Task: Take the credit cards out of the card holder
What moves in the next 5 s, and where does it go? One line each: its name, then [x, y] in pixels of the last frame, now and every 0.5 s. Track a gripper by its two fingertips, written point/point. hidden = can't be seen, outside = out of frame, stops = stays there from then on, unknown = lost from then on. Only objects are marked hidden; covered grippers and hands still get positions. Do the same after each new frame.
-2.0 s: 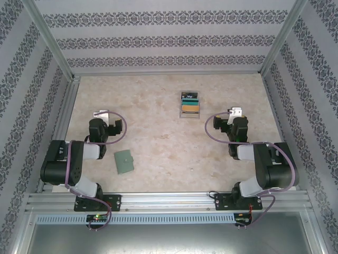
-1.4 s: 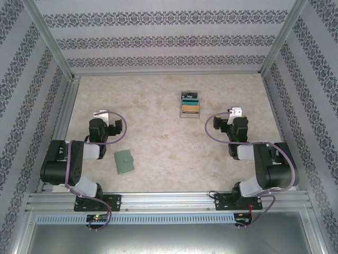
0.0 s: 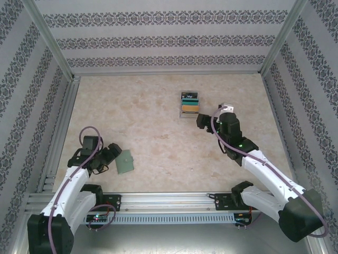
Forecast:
green card holder: [124, 161] [138, 157] [152, 152] [167, 148] [172, 147] [172, 147] [171, 148] [171, 149] [170, 149] [175, 146] [174, 147]
robot's left gripper: [107, 162]/[119, 151] [120, 163]/[133, 155] [135, 156]/[150, 151] [161, 149]/[175, 142] [139, 139]/[156, 132] [128, 145]/[145, 138] [128, 146]/[146, 138] [147, 143]/[152, 141] [164, 145]/[164, 145] [164, 148]/[164, 148] [163, 145]/[164, 144]
robot's right gripper: [201, 115]/[219, 118] [193, 126]/[213, 125] [194, 130]/[214, 129] [195, 131]/[215, 131] [179, 139]/[190, 136] [170, 146]/[178, 142] [172, 146]/[175, 145] [173, 146]/[173, 145] [172, 145]/[173, 145] [178, 143]/[179, 143] [181, 141]/[181, 141]

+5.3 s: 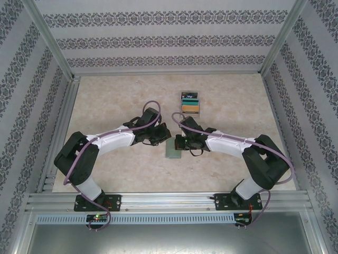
green card holder: [174, 148] [172, 148] [171, 148] [170, 148] [170, 148] [170, 148] [169, 147] [164, 148] [158, 148] [153, 149] [156, 149]
robot's left gripper: [170, 137]/[170, 137] [172, 143]/[173, 143] [172, 143]/[172, 143] [158, 139]/[162, 137] [145, 141]/[151, 137] [147, 141]/[153, 137] [163, 143]/[163, 143] [167, 145]/[167, 144] [165, 145]/[169, 143] [136, 133]/[151, 123] [129, 144]/[144, 135]
robot's right gripper: [177, 145]/[177, 145] [177, 143]/[177, 143] [183, 141]/[186, 141] [173, 145]/[180, 144] [168, 147]/[175, 145] [172, 146]/[172, 146] [171, 146]/[171, 146] [174, 145]/[174, 145] [184, 144]/[185, 144] [163, 137]/[163, 137] [173, 139]/[173, 139]

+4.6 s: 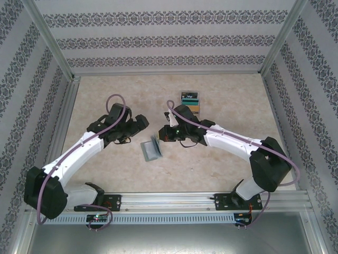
green card holder: [152, 149] [157, 149] [160, 149] stops
robot's left gripper: [131, 135]/[146, 124] [130, 144]/[145, 134] [133, 144]/[148, 136] [136, 144]/[146, 139] [148, 147]/[151, 146] [147, 149]/[151, 147] [150, 149]/[156, 146] [151, 148]/[163, 143] [151, 147]/[165, 141] [153, 145]/[157, 143] [152, 146]/[152, 146]
robot's right gripper: [159, 136]/[160, 136] [178, 141]/[179, 141] [181, 143]/[192, 143] [172, 142]/[174, 141] [174, 148]/[174, 148] [174, 148]/[174, 148] [174, 149]/[174, 148] [174, 149]/[174, 148] [175, 146]/[179, 145] [169, 140]/[173, 140] [165, 146]/[166, 146]

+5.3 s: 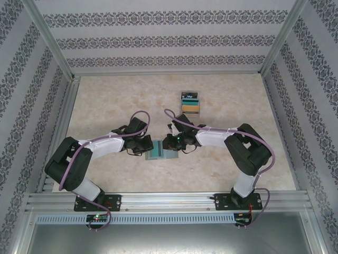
teal credit card: [156, 149] [158, 148] [159, 148] [161, 148] [162, 148] [161, 148] [170, 146] [180, 140] [182, 120] [183, 101] hidden
robot's left gripper: [151, 148]/[152, 148] [152, 148]/[153, 148] [152, 148]/[153, 148] [152, 148]/[153, 148] [153, 148]/[153, 148] [153, 148]/[153, 148] [153, 148]/[153, 148] [152, 148]/[153, 148] [145, 135]/[160, 132] [135, 131]/[151, 128] [128, 136]/[145, 133]
robot's right gripper: [163, 148]/[165, 148] [162, 149]/[164, 150] [164, 148]/[164, 148] [167, 148]/[168, 148] [165, 147]/[168, 148] [165, 147]/[166, 147] [175, 145]/[175, 145] [183, 139]/[183, 139] [189, 116]/[189, 116] [188, 104]/[188, 104] [187, 104]/[187, 104]

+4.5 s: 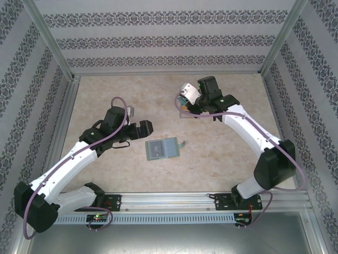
teal credit card: [183, 101] hidden hidden hidden hidden hidden [191, 102] stops
robot's left gripper: [134, 131]/[151, 128] [128, 136]/[145, 133] [126, 138]/[143, 135] stops
robot's right gripper: [188, 104]/[188, 104] [187, 104]/[187, 104] [190, 102]/[190, 102] [190, 103]/[190, 102] [191, 103]/[191, 103] [191, 104]/[192, 102] [192, 98]/[193, 96] [190, 102]/[193, 96] [190, 103]/[193, 97] [191, 101]/[193, 95] [193, 99]/[196, 94]

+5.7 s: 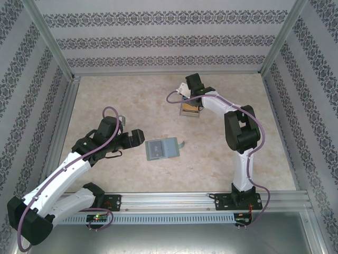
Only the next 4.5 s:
robot's left gripper: [124, 140]/[142, 137] [128, 143]/[144, 139] [140, 148]/[151, 144] [146, 150]/[154, 147] [147, 152]/[155, 148] [146, 147]/[154, 144] [147, 149]/[155, 146] [147, 149]/[155, 146] [147, 150]/[156, 147] [150, 150]/[161, 145]
robot's right gripper: [194, 99]/[197, 93] [190, 95]/[196, 90] [180, 135]/[186, 133] [176, 149]/[181, 148] [174, 151]/[177, 151] [172, 153]/[175, 152] stops

